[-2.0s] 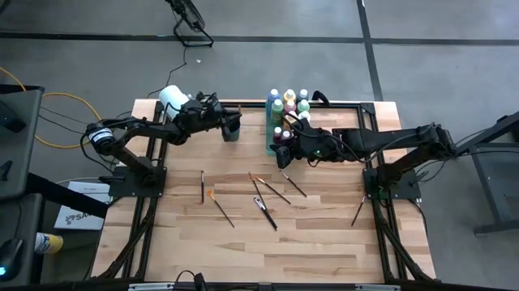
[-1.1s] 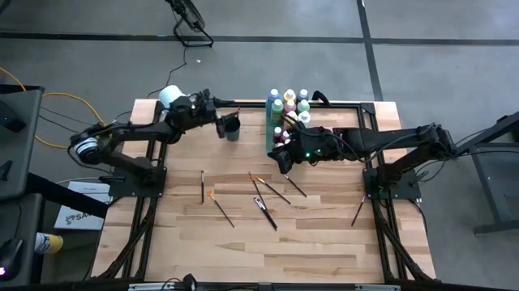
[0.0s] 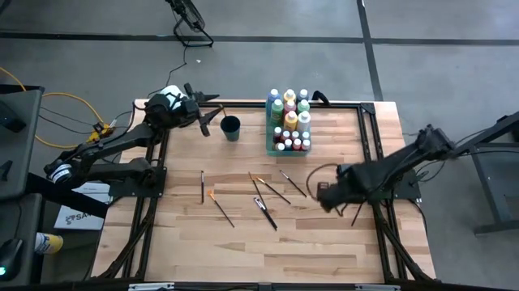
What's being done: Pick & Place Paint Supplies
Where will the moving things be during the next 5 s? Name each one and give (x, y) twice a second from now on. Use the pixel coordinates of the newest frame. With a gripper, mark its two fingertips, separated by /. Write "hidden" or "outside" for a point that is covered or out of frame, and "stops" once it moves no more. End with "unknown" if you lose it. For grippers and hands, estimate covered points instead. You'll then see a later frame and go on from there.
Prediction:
robot's left gripper: (219, 95)/(224, 106) (221, 98)/(225, 110) (221, 99)/(225, 111) (221, 99)/(225, 111) (221, 99)/(225, 110) (222, 100)/(225, 112) (222, 101)/(225, 111) (222, 101)/(225, 111) (222, 100)/(225, 111) (223, 103)/(226, 114) (224, 106)/(226, 116)
robot's right gripper: (339, 195)/(347, 196) (360, 219)/(364, 219) (365, 212)/(365, 212) (364, 205)/(364, 205) (358, 198)/(358, 198) (351, 195)/(351, 195) (344, 198)/(345, 198) (345, 200)/(345, 200) (344, 205)/(350, 203) (337, 216)/(337, 209) (334, 212)/(333, 205)

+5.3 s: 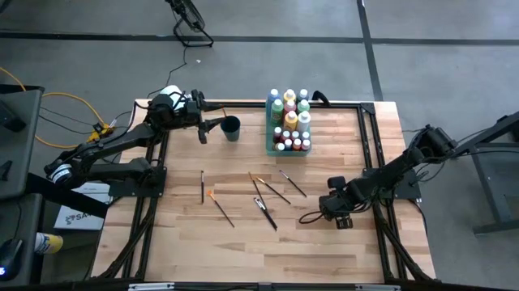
thin black paintbrush: (354, 212) (354, 212) (354, 212) hidden hidden (265, 156) (264, 152) (262, 149) (261, 145) (258, 142) (249, 135)
robot's left gripper: (224, 106)/(226, 117) (224, 107)/(226, 117) (224, 108)/(226, 118) (224, 108)/(226, 119) (227, 114)/(227, 125) (235, 134)/(233, 148) (249, 130)/(250, 151) (264, 133)/(263, 152) (264, 140)/(264, 145) (263, 144)/(263, 145) (247, 118)/(247, 119)
robot's right gripper: (333, 210)/(332, 204) (331, 210)/(330, 204) (330, 209)/(330, 207) (324, 210)/(324, 210) (288, 190)/(288, 189) (260, 148)/(260, 148) (257, 134)/(257, 134) (257, 134)/(257, 134) (258, 131)/(258, 131) (258, 131)/(258, 129) (257, 131)/(263, 121)

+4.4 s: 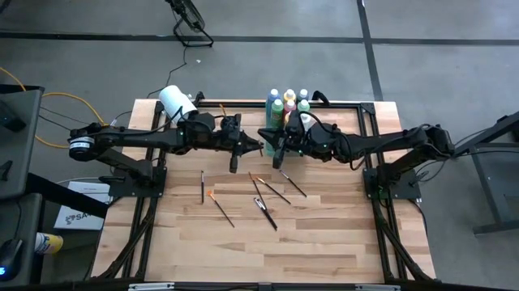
thin black paintbrush: (260, 144) (251, 136) (242, 128) (233, 120) (233, 124) stops
robot's left gripper: (263, 144)/(263, 145) (250, 123)/(250, 124) (239, 105)/(239, 105) (235, 108)/(235, 108) (232, 110)/(235, 114) (226, 106)/(229, 113) (223, 107)/(226, 115) stops
robot's right gripper: (258, 130)/(258, 130) (257, 130)/(263, 122) (257, 130)/(264, 121) (257, 130)/(264, 121) (257, 131)/(264, 121) (273, 144)/(281, 137) (272, 167)/(281, 161) (277, 171)/(285, 163) (275, 174)/(284, 167) (276, 174)/(282, 169) (276, 172)/(278, 170)

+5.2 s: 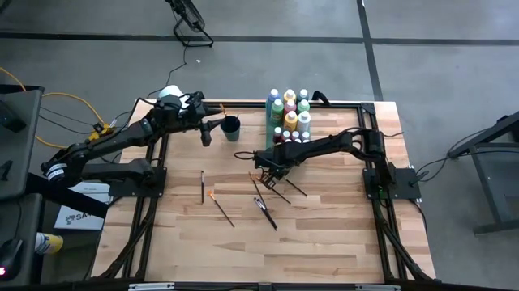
black paintbrush with silver ferrule: (293, 184) (282, 182) (270, 168) (249, 143) (230, 129) hidden hidden (223, 118) (226, 115) (229, 118) (230, 122)
robot's left gripper: (222, 111)/(225, 118) (222, 112)/(225, 120) (224, 115)/(226, 124) (225, 119)/(224, 135) (227, 119)/(223, 134) (225, 120)/(224, 125) (225, 122)/(225, 123) (225, 121)/(225, 121) (229, 115)/(229, 115) (230, 115)/(231, 116) (227, 114)/(231, 121)
robot's right gripper: (276, 172)/(277, 172) (270, 173)/(270, 172) (249, 155)/(250, 155) (236, 123)/(236, 122) (214, 105)/(214, 105) (213, 105)/(213, 105) (213, 105)/(213, 105) (215, 105)/(224, 96) (228, 101)/(239, 91) (233, 107)/(245, 96) (236, 109)/(248, 98)

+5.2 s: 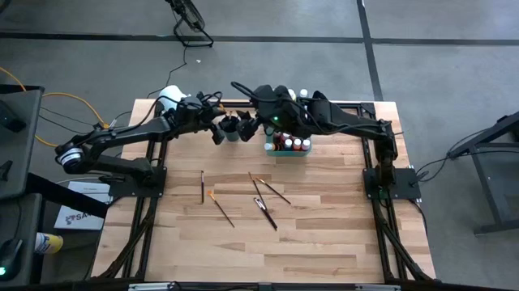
orange-tipped black paintbrush: (274, 191) (274, 191) (274, 191) (274, 191) (274, 191) (274, 191) (274, 191) (274, 191) (274, 191) (278, 183) (269, 169)
robot's left gripper: (226, 112)/(231, 121) (223, 112)/(230, 121) (225, 110)/(230, 119) (216, 101)/(220, 114) (212, 107)/(216, 120) stops
robot's right gripper: (238, 111)/(250, 101) (240, 113)/(252, 103) (246, 117)/(258, 109) (254, 148)/(265, 139) (253, 173)/(261, 163) (255, 182)/(259, 175) (254, 181)/(258, 174) (254, 181)/(258, 174) (257, 179)/(259, 177) (257, 181)/(257, 181) (250, 170)/(250, 170)

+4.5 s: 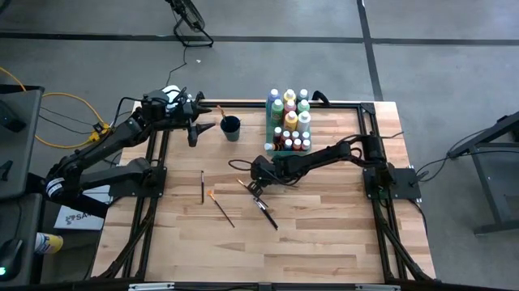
orange-tipped black paintbrush: (278, 183) (268, 168) (259, 154) (249, 140) (241, 129) (240, 129) (237, 125) (232, 120) (227, 114) (228, 117) (229, 121)
robot's left gripper: (211, 110)/(215, 123) (211, 111)/(215, 124) (213, 112)/(215, 126) (223, 120)/(222, 138) (239, 123)/(238, 142) (243, 124)/(243, 137) (243, 127)/(243, 129) (243, 130)/(243, 130) (230, 110)/(230, 111) (231, 109)/(231, 110) (228, 107)/(232, 116)
robot's right gripper: (257, 181)/(257, 181) (249, 169)/(249, 169) (244, 144)/(244, 144) (238, 120)/(239, 120) (236, 117)/(237, 117) (236, 118)/(236, 118) (236, 119)/(236, 118) (234, 122)/(236, 120) (237, 119)/(243, 111) (240, 118)/(246, 110) (241, 121)/(247, 113)

